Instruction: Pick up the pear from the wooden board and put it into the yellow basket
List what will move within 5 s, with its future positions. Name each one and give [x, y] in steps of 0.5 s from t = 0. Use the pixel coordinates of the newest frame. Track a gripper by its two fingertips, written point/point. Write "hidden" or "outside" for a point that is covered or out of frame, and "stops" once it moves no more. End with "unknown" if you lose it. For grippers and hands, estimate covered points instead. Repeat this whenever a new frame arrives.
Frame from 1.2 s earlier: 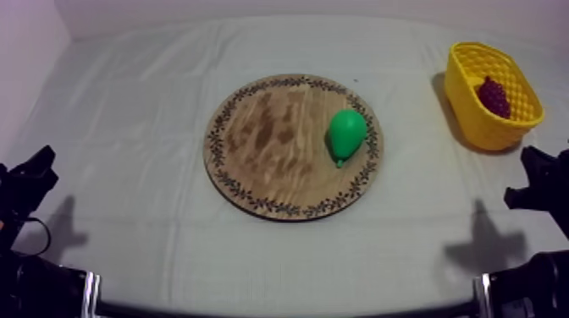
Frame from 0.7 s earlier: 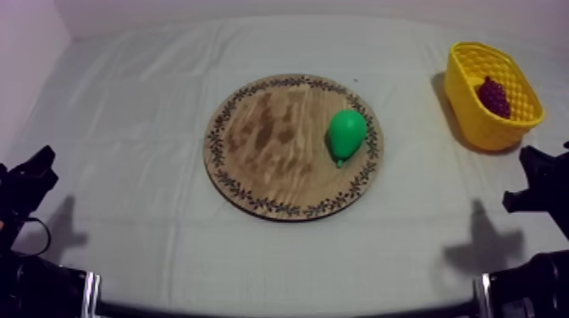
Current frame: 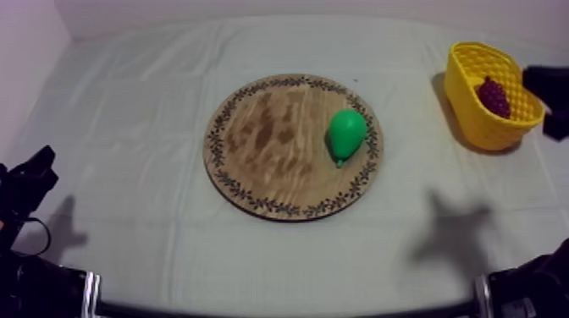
green pear: [347, 135] [347, 135] [347, 135] [347, 135] [347, 135] [347, 135] [348, 135] [350, 134] [402, 65] [499, 15] [494, 49]
robot's right gripper: [531, 81]/[531, 81] [460, 13]/[461, 13] [392, 24]/[393, 24] [367, 75]/[367, 75] [333, 92]/[394, 74] [328, 128]/[386, 109] [328, 142]/[381, 125] [334, 136]/[369, 123] [378, 60]/[415, 51] [479, 11]/[511, 9] [493, 70]/[524, 66]

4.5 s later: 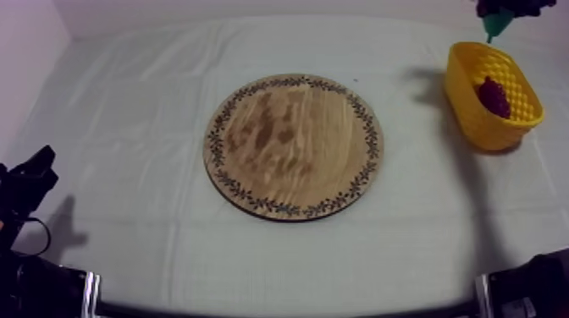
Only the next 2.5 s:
green pear: [499, 15] [494, 49] [489, 84] [485, 111] stops
robot's right gripper: [479, 11]/[511, 9] [493, 70]/[524, 66] [482, 76]/[524, 75] [499, 68]/[541, 65] [520, 106]/[558, 102] [529, 149]/[534, 148]

